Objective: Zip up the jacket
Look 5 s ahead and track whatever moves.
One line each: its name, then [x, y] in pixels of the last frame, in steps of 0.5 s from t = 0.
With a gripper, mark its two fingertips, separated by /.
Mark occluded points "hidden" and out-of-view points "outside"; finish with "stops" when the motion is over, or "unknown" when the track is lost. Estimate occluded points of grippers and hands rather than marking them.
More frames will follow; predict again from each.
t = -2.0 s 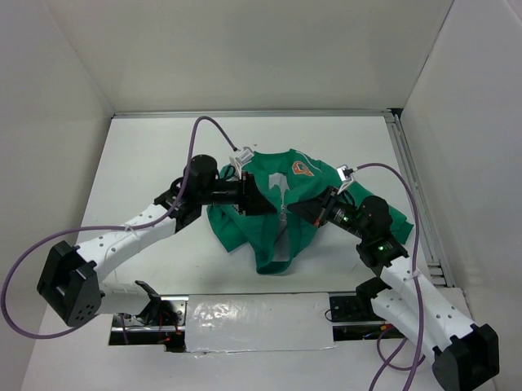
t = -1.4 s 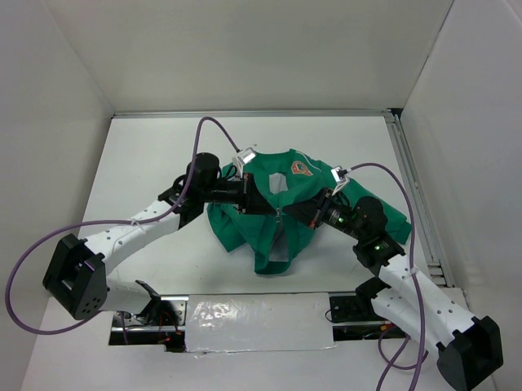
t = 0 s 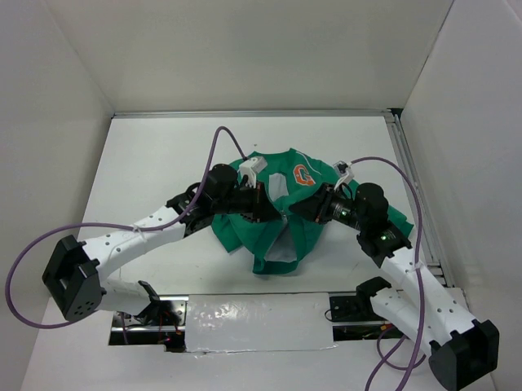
robot's left gripper: [280, 215]/[280, 215] [275, 212]/[275, 212] [275, 214]/[276, 214] [275, 213]/[275, 213] [275, 213]/[275, 213] [275, 216]/[275, 216] [278, 221]/[278, 222] [277, 223]/[278, 223] [262, 214]/[278, 223] [263, 204]/[281, 226] [270, 204]/[279, 217]
robot's right gripper: [290, 206]/[294, 206] [283, 224]/[293, 219] [271, 225]/[283, 217] [272, 225]/[279, 219] [275, 222]/[277, 220] [278, 220]/[278, 220] [278, 219]/[278, 219] [280, 216]/[280, 216] [281, 213]/[281, 213] stops

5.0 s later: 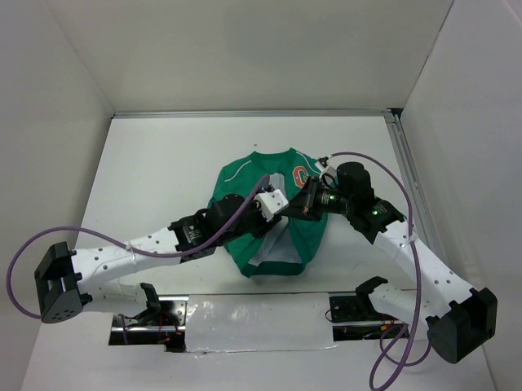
green jacket: [285, 209] [284, 209] [283, 209] [281, 210] [285, 210] [290, 209] [279, 228] [282, 236] stops
robot's left gripper: [270, 204]/[279, 217] [276, 211]/[276, 211] [278, 216]/[278, 216] [272, 222]/[272, 222] [268, 225]/[268, 225] [269, 211]/[269, 211] [269, 206]/[269, 206] [262, 208]/[262, 208] [269, 205]/[269, 205] [273, 202]/[273, 202] [272, 201]/[272, 201]
robot's right gripper: [279, 211]/[279, 211] [278, 209]/[278, 209] [281, 211]/[281, 211] [278, 213]/[278, 213] [272, 210]/[272, 210] [273, 194]/[273, 194] [303, 192]/[303, 192] [284, 189]/[302, 190] [273, 194]/[282, 202] [267, 196]/[273, 204] [268, 197]/[272, 202]

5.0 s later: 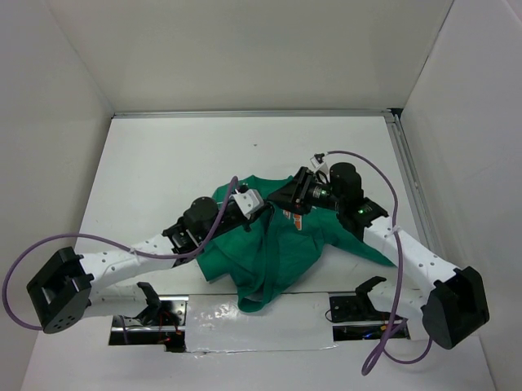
green jacket: [284, 236] [284, 236] [285, 236] [285, 236] [285, 236] [285, 236] [284, 236] [286, 231] [294, 221] [301, 214] [300, 218]
robot's left gripper: [272, 201]/[272, 201] [274, 206]/[274, 206] [276, 206]/[276, 206] [276, 205]/[276, 205] [277, 205]/[277, 205] [272, 203]/[272, 203] [271, 204]/[271, 204] [266, 208]/[266, 208] [252, 208]/[252, 208] [251, 233]/[253, 237] [236, 236]/[256, 249]
robot's right gripper: [267, 197]/[272, 203] [266, 200]/[267, 202] [272, 201]/[272, 201] [273, 201]/[274, 202] [279, 202]/[280, 203] [274, 203]/[275, 205] [276, 204]/[276, 204] [284, 188]/[284, 188] [327, 145]/[327, 145] [332, 123]/[332, 124] [325, 126]/[346, 138]

